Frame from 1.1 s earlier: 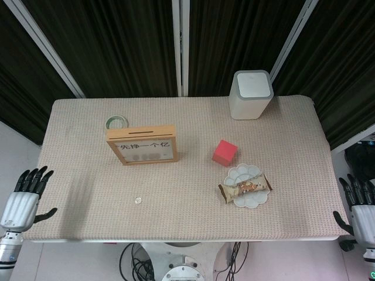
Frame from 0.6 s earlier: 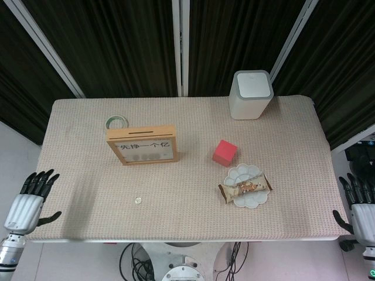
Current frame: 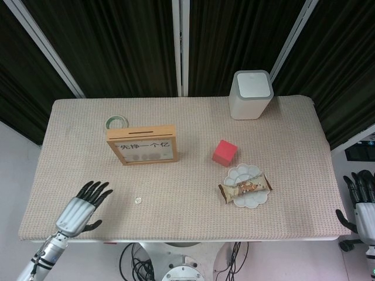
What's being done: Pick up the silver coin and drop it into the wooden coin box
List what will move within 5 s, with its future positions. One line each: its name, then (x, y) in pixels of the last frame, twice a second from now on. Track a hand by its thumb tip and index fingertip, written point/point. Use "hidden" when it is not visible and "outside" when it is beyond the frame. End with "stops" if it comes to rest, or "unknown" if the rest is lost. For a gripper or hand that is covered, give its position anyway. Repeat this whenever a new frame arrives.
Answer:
silver coin: (138, 200) (138, 200) (138, 200) (138, 200) (138, 200) (138, 200) (138, 200) (138, 200) (139, 200) (136, 202) (129, 205)
left robot hand: (101, 221)/(112, 190) (127, 214)/(137, 194) (131, 211)/(139, 197) (132, 209)/(139, 198) (134, 207)/(139, 199) (136, 205)/(139, 199) (137, 203)/(139, 198) (138, 203)/(139, 198) (137, 202)/(139, 198) (135, 203)/(135, 200) (128, 207)/(128, 204)
right robot hand: (337, 210)/(344, 176) (340, 210)/(349, 176) (342, 210)/(351, 176) (344, 210)/(353, 177) (345, 210)/(355, 178) (346, 211)/(356, 178) (349, 213)/(358, 178) (350, 214)/(359, 179) stops

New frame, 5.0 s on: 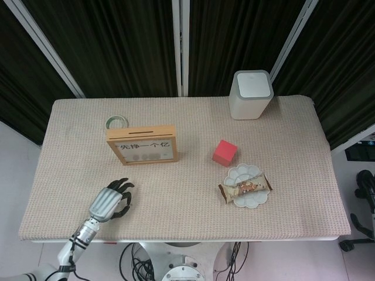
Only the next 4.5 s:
silver coin: (129, 205) (94, 187) (100, 148) (132, 135) (139, 132) (139, 133) (144, 142) (153, 155) stops
left robot hand: (128, 207)/(128, 204) (92, 188)/(91, 185) (99, 150)/(98, 147) (131, 136)/(131, 133) (138, 133)/(138, 130) (139, 134)/(138, 131) (139, 135)/(140, 123) (126, 143)/(131, 117) (91, 161)/(97, 133) (48, 210)/(49, 176)
right robot hand: (352, 214)/(360, 179) (346, 212)/(356, 179) (342, 212)/(351, 179) (343, 211)/(352, 179) (346, 211)/(356, 178) (346, 210)/(355, 177) (346, 210)/(356, 177) (347, 210)/(357, 178) (349, 212)/(359, 178) (333, 213)/(339, 180)

